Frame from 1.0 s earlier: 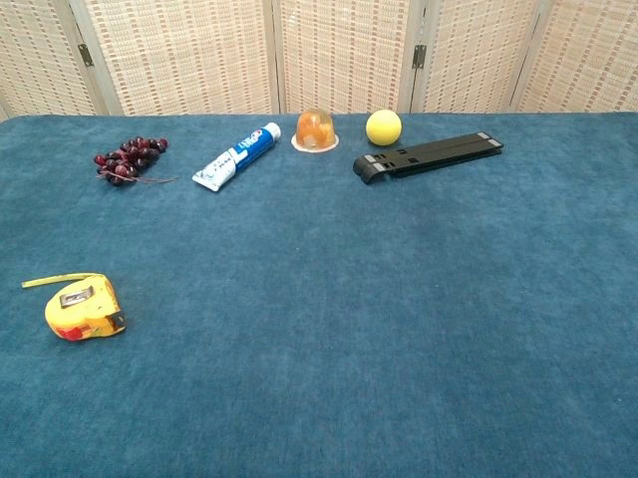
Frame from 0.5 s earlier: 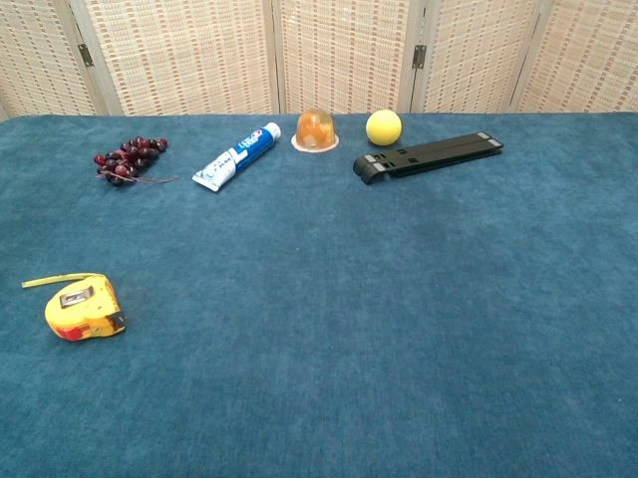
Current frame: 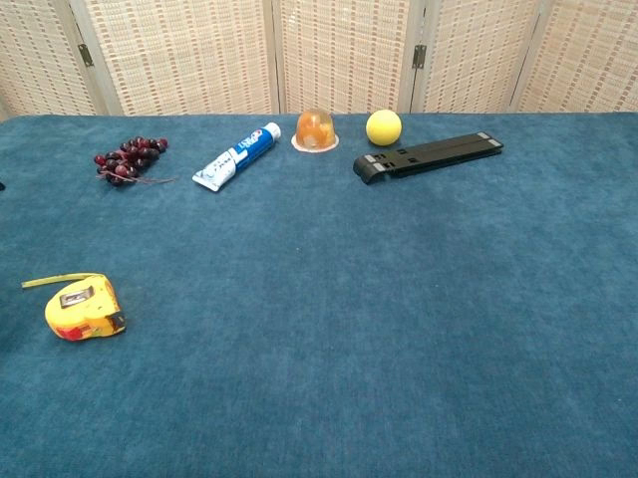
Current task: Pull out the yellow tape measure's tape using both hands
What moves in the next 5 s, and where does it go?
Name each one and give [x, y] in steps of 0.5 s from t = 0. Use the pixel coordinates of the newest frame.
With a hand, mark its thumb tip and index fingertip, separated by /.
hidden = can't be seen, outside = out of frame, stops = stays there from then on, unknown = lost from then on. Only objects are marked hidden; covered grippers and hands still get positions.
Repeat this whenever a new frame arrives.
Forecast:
yellow tape measure: [84, 307] [84, 307] [92, 302] [109, 294] [117, 289] [117, 289] [116, 290] [147, 248] [185, 208] [210, 193] [221, 192]
left robot hand: [0, 284]/[5, 187] [27, 317]/[94, 222] [58, 322]/[124, 236] [98, 318]/[161, 234] [83, 316]/[143, 236] [84, 320]/[130, 261] [91, 317]/[126, 266] [123, 277]/[155, 222] [160, 241]/[189, 179] [185, 229]/[213, 163] [195, 229]/[224, 161]
right robot hand: outside outside outside outside outside outside outside outside outside [376, 163]/[349, 122] [329, 176]/[311, 142]

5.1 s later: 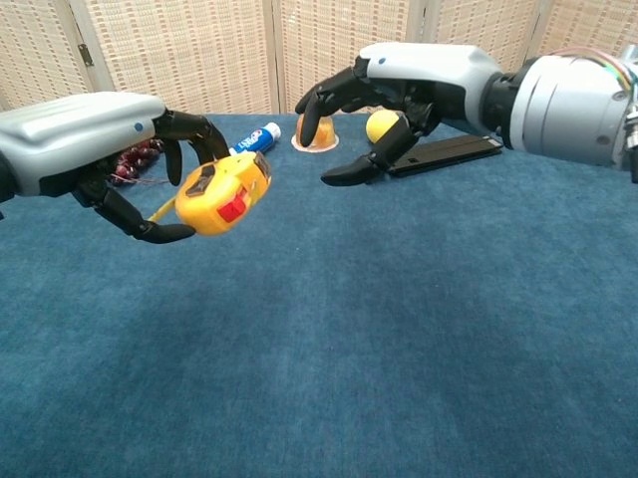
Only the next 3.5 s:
yellow tape measure: [222, 192] [231, 201] [236, 204] [233, 205] [229, 205] [220, 204] [229, 195] [275, 168]
left robot hand: [195, 230]/[225, 161] [205, 236]/[236, 167] [211, 239]/[241, 170] [207, 239]/[237, 172] [202, 239]/[232, 172] [190, 240]/[219, 174] [166, 243]/[195, 181] [141, 245]/[171, 185]
right robot hand: [321, 178]/[304, 145] [287, 192]/[276, 164] [276, 197]/[267, 172] [284, 199]/[280, 176] [285, 186]/[288, 174] [299, 170]/[302, 166] [368, 143]/[368, 140] [503, 81]/[499, 75]

